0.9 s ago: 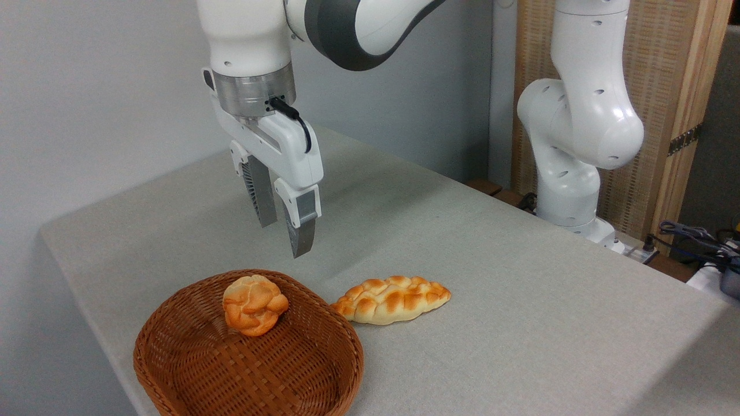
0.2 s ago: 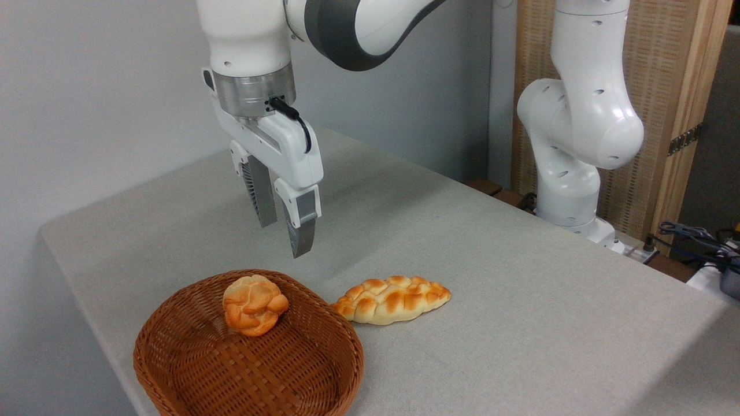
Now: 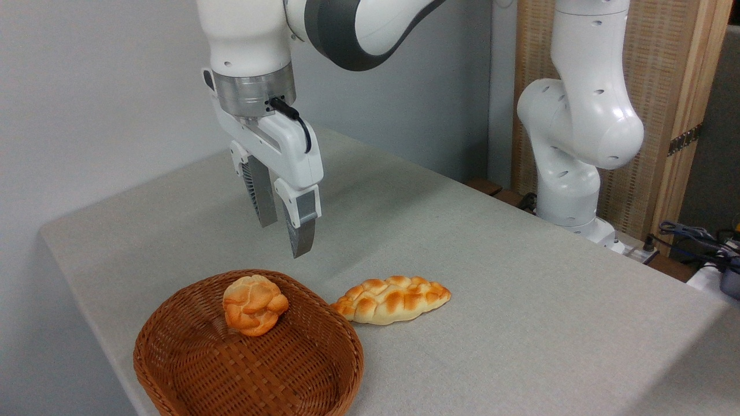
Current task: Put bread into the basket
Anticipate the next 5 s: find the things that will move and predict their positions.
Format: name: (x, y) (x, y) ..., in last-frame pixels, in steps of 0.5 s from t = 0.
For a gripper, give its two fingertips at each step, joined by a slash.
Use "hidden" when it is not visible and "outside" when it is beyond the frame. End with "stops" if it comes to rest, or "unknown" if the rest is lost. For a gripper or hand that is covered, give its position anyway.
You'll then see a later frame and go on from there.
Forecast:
long braided bread: (391, 300) (391, 300) (391, 300) (391, 300) (391, 300) (391, 300) (391, 299) (389, 293) (387, 282) (380, 261) (318, 244)
robot gripper: (302, 253)/(268, 224) (301, 252)/(268, 223) (315, 260)/(287, 232) (352, 282)/(338, 253) (374, 299)/(370, 270) (377, 309)/(373, 280) (379, 318)/(376, 291) (379, 312)/(376, 287) (377, 295)/(373, 275) (370, 269)/(367, 252) (311, 251)/(309, 235)

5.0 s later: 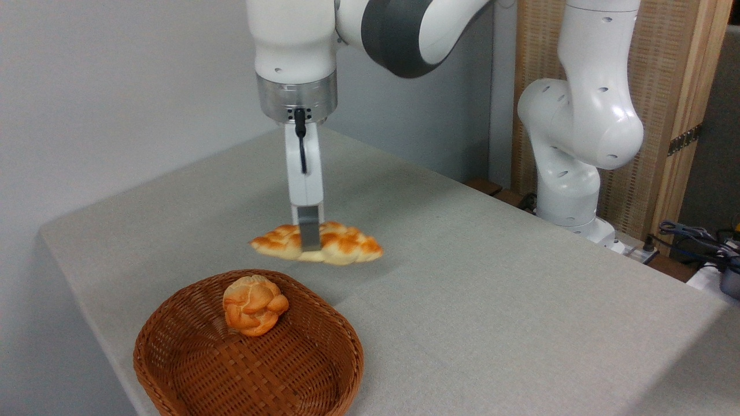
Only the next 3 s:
long braided bread: (318, 244) (256, 281) (232, 296) (234, 305) (236, 370) stops
robot gripper: (311, 251)/(309, 235) (257, 285)/(250, 268) (238, 303)/(228, 282) (240, 315)/(228, 289) (245, 320)/(223, 273) (261, 292)/(230, 253) (287, 257)/(252, 226)

